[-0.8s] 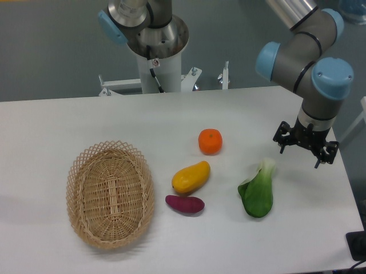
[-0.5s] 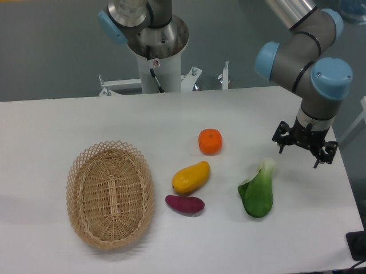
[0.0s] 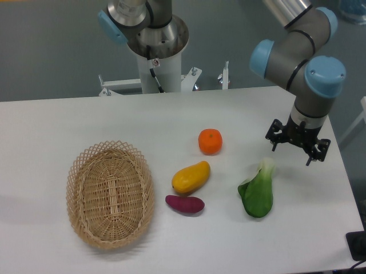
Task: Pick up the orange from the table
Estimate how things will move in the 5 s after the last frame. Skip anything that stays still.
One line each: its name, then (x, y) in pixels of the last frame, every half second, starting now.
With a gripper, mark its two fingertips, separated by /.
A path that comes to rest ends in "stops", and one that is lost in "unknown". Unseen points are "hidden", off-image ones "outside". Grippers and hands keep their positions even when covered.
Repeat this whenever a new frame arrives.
gripper: (307, 163)/(275, 150) (295, 156)/(265, 142) (288, 155)/(259, 141) (279, 151)/(251, 137) (271, 148)/(244, 134) (262, 146)/(235, 132) (245, 146)/(221, 131) (232, 145)/(208, 129) (219, 146)/(196, 130) (222, 147)/(198, 132) (218, 146)/(206, 138)

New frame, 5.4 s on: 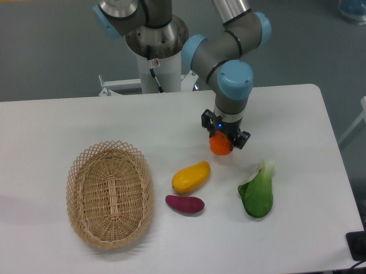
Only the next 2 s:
orange: (221, 142) (238, 141) (252, 142) (263, 147) (271, 151)
gripper: (229, 147)/(215, 139) (244, 143)/(229, 135) (265, 145)/(249, 138) (275, 152)/(258, 145) (282, 156)/(264, 148)

